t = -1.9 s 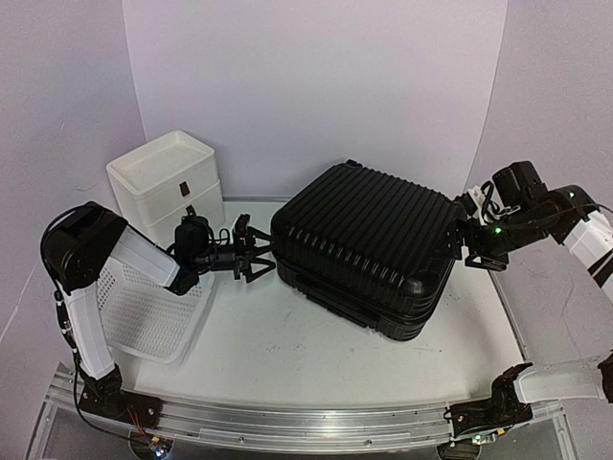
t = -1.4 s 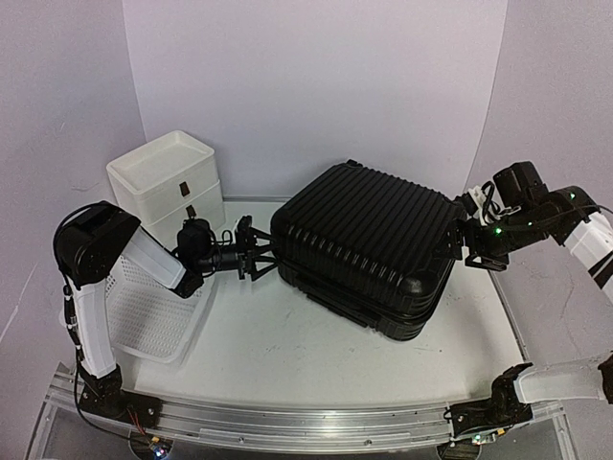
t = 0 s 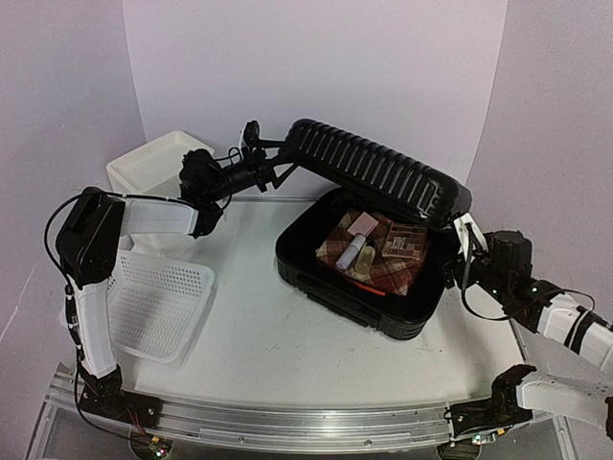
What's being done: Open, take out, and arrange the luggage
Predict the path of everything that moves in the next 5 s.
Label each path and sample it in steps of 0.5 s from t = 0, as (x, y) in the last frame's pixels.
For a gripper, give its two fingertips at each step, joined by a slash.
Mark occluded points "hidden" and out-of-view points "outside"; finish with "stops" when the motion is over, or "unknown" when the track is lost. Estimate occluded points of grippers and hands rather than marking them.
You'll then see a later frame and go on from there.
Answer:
black hard-shell suitcase: (372, 231) (372, 225) (375, 213) (386, 199) (400, 188) (412, 181) (418, 180) stops
checkered eyeshadow palette: (404, 241) (404, 241) (402, 235) (406, 229) (417, 221) (430, 215) (436, 214) (438, 214) hidden (438, 214) (438, 214)
small pink box: (363, 225) (363, 225) (360, 222) (363, 219) (374, 217) (389, 213) (396, 213) stops
red plaid cloth: (374, 253) (374, 253) (374, 248) (378, 242) (394, 237) (411, 232) (419, 232) stops
white spray bottle: (351, 252) (351, 252) (350, 249) (358, 246) (378, 244) (398, 239) (406, 239) stops
beige glass bottle: (365, 259) (365, 259) (365, 254) (375, 250) (394, 246) (412, 240) (421, 240) stops
robot's left gripper: (298, 159)/(294, 144) (304, 147)/(299, 134) (275, 200)/(288, 186) (277, 235)/(304, 232) (314, 263)/(331, 263) (341, 262)/(357, 260) (351, 263)/(369, 260) (336, 259)/(363, 264) (250, 245)/(282, 256) (177, 263)/(213, 269) (163, 149)/(194, 145)
robot's right gripper: (438, 258)/(472, 239) (444, 206)/(473, 194) (467, 165)/(468, 165) (480, 148)/(481, 148) (479, 135)/(480, 135) (479, 127)/(480, 127) (481, 125)/(483, 125) (476, 163)/(504, 166) (400, 208)/(429, 211) (394, 238)/(423, 244) (404, 243)/(434, 250)

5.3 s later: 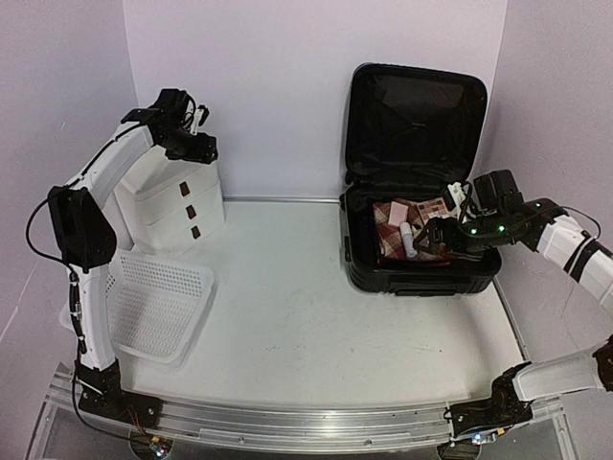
white three-drawer organizer: (168, 194) (168, 194) (171, 194) (195, 200) (240, 210) (257, 214) stops
robot's left gripper: (191, 154)/(215, 157) (195, 160)/(211, 167) (202, 162)/(206, 165) (233, 166)/(237, 168) (287, 179)/(295, 182) (239, 153)/(266, 156) (191, 182)/(212, 171) (196, 194)/(214, 183) stops
robot's right gripper: (415, 244)/(445, 250) (421, 247)/(452, 251) (419, 250)/(450, 254) (420, 249)/(451, 253) (420, 250)/(451, 254) (413, 248)/(444, 255) (313, 235)/(341, 240) (277, 228)/(293, 229) (267, 232)/(283, 231) (269, 232)/(282, 232) (277, 223)/(285, 224)

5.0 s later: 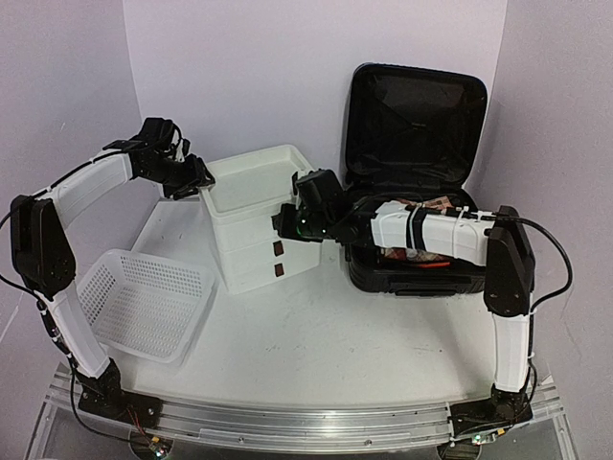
white three-drawer organizer: (260, 217) (260, 217) (260, 217) (260, 217) (262, 218) (266, 218) (270, 219) (277, 222) stops
robot's left gripper: (199, 191)/(215, 183) (199, 191)/(215, 183) (199, 191)/(215, 183) (200, 191)/(215, 183) (202, 193)/(218, 185) (206, 194)/(222, 186) (209, 195)/(225, 187) stops
robot's right gripper: (278, 223)/(285, 224) (284, 217)/(284, 217) (283, 217)/(295, 221) (268, 223)/(282, 226) (275, 226)/(277, 226) (283, 231)/(283, 231) (290, 237)/(290, 237) (303, 259)/(303, 259) (318, 268)/(335, 274) (438, 198)/(459, 215) (451, 204)/(461, 218)

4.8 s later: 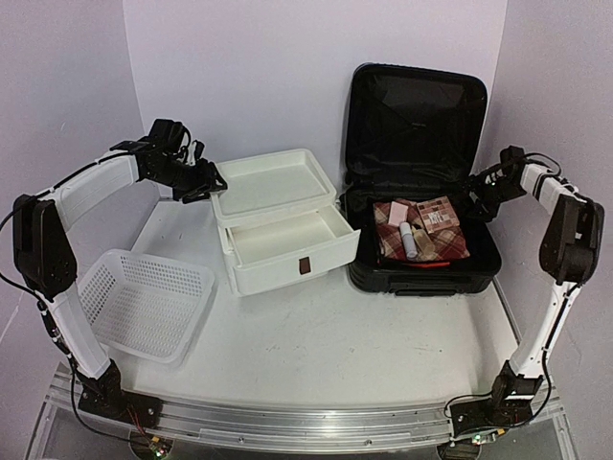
checkered eyeshadow palette: (438, 214) (436, 214) (433, 215) (427, 213) (423, 210) (422, 206) (427, 190) (391, 182) (316, 215) (285, 238) (270, 236)
robot's right gripper: (453, 198)/(467, 215) (448, 207)/(458, 221) (445, 211)/(453, 225) (440, 213)/(445, 224) (435, 213)/(437, 219) (437, 209)/(437, 212) (446, 192)/(447, 195) (413, 182)/(413, 186) (331, 224)/(333, 228) (310, 226)/(312, 230) (287, 228)/(290, 232)

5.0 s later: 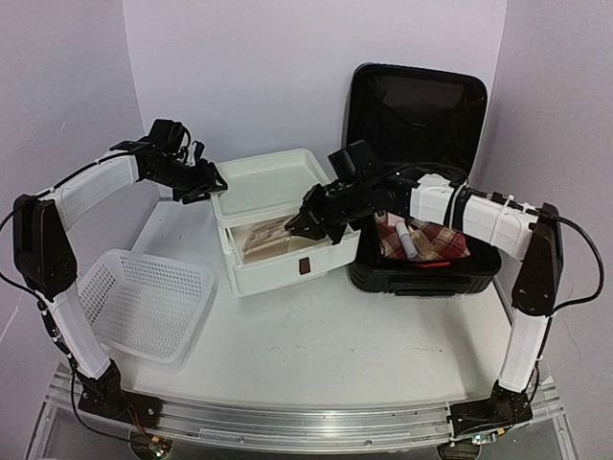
checkered eyeshadow palette: (270, 236) (267, 241) (262, 245) (262, 252) stops
small pink box: (396, 215) (396, 215) (396, 215) (396, 215) (396, 215) (396, 215) (396, 215) (396, 214) (401, 209) (407, 204) (371, 209)
robot's right gripper: (288, 227)/(291, 231) (283, 237)/(287, 240) (278, 243)/(281, 245) (283, 235)/(297, 240) (375, 203)/(401, 209) (383, 224)/(415, 223) (391, 214)/(416, 216) (384, 213)/(407, 217) (387, 216)/(404, 219) (391, 208)/(408, 212) (399, 165)/(414, 175)

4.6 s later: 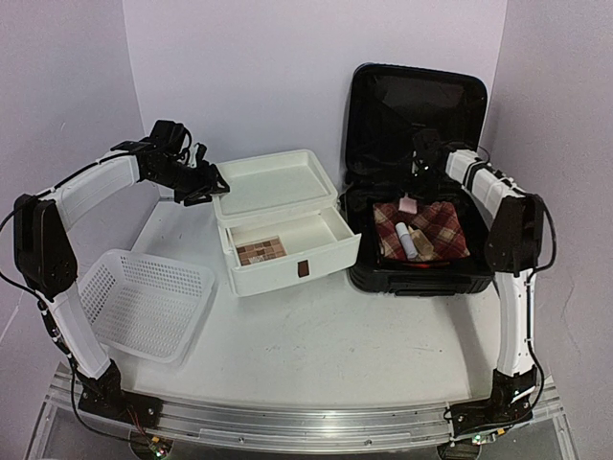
white three-drawer organizer: (281, 224) (281, 224) (281, 224) (281, 224) (281, 224) (281, 224) (281, 224) (279, 220) (271, 203) stops
checkered eyeshadow palette: (262, 254) (262, 254) (262, 254) (262, 254) (262, 254) (262, 254) (262, 254) (260, 248) (253, 228) (252, 228) (248, 229)
small pink box: (408, 203) (357, 211) (320, 224) (314, 238) (324, 241) (321, 242) (317, 243) (313, 238) (303, 219) (302, 220) (299, 224)
robot's left gripper: (213, 199)/(229, 191) (213, 199)/(229, 191) (213, 199)/(229, 191) (213, 199)/(230, 191) (214, 199)/(230, 191) (214, 199)/(230, 191) (214, 199)/(230, 191) (214, 199)/(231, 191) (215, 197)/(232, 189) (202, 188)/(226, 181) (211, 179)/(223, 177)
robot's right gripper: (399, 197)/(416, 202) (378, 173)/(392, 182) (293, 208)/(310, 208) (297, 232)/(317, 224) (304, 242)/(324, 233) (306, 233)/(334, 220) (334, 252)/(360, 242) (310, 267)/(340, 262) (289, 246)/(322, 244) (294, 255)/(329, 252) (297, 252)/(332, 249)

